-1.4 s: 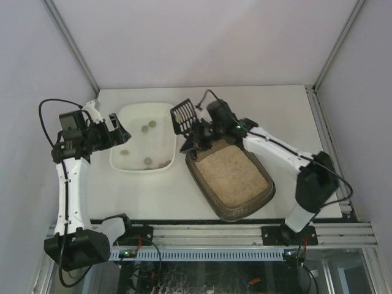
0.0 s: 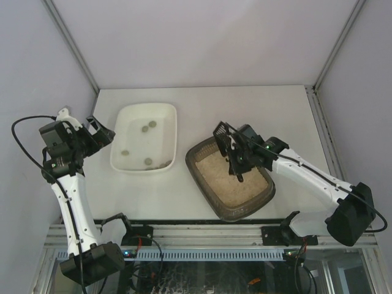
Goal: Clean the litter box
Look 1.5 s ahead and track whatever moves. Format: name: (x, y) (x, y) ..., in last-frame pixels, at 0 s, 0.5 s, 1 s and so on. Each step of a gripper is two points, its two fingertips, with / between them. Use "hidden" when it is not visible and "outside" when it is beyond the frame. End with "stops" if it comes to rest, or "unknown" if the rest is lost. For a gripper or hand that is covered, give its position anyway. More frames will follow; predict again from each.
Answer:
black slotted litter scoop: (227, 149) (228, 163) (227, 171) (227, 176)
robot's right gripper: (230, 173)/(232, 172) (230, 192)/(232, 192) (226, 193)/(239, 190) (220, 178)/(242, 171)

